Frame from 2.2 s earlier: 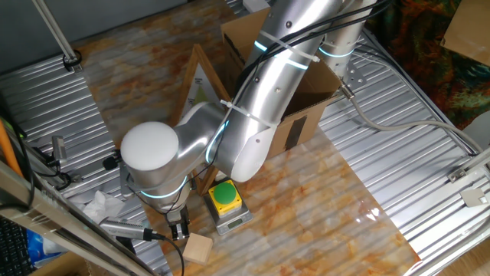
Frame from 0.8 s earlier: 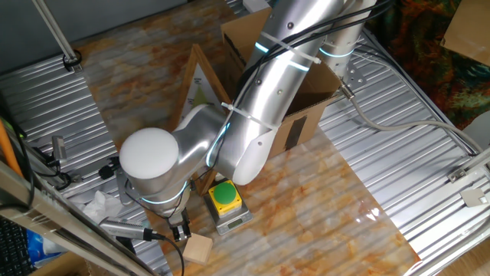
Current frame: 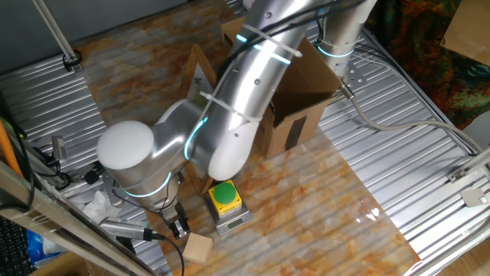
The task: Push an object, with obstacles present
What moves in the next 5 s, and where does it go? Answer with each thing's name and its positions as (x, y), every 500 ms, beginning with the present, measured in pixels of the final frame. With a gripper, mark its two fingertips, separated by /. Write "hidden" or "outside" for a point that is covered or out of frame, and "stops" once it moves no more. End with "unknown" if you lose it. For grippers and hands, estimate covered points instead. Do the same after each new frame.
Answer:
wooden block: (198, 249) (198, 249) (198, 249) (198, 249) (201, 250) (203, 251) (209, 254) (215, 257) (221, 260) (225, 264) (226, 265)
gripper: (184, 228)/(184, 228) (183, 229)/(183, 229) (183, 229)/(183, 229) (184, 231)/(184, 231) (188, 238)/(188, 238) (192, 243)/(192, 243) (196, 246)/(196, 246) (204, 247)/(204, 247) (213, 249)/(213, 249) (222, 252)/(222, 252) (229, 253)/(229, 253)

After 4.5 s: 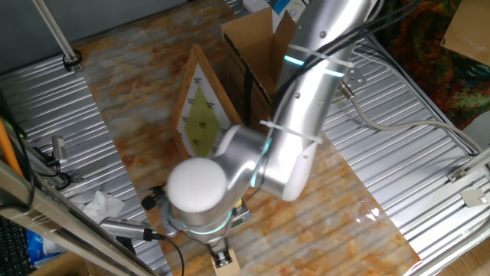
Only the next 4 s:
gripper: (221, 252)/(221, 252) (228, 252)/(228, 252) (231, 251)/(231, 251) (233, 247)/(233, 247) (233, 246)/(233, 246) (236, 241)/(236, 241) (237, 239)/(237, 239) stops

